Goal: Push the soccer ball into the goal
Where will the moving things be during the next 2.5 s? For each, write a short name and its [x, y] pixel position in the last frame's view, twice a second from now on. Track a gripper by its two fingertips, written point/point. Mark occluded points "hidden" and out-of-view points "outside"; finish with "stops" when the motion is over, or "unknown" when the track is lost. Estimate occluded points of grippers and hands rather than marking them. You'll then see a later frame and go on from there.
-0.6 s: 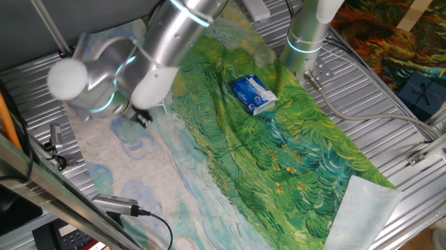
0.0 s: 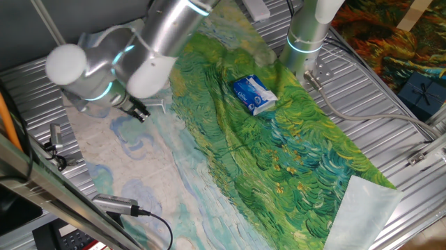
gripper: [146, 117]/[146, 117] [140, 118]/[140, 118] [141, 118]/[141, 118] [136, 123]/[136, 123] [138, 138]/[138, 138] [139, 140]/[139, 140]

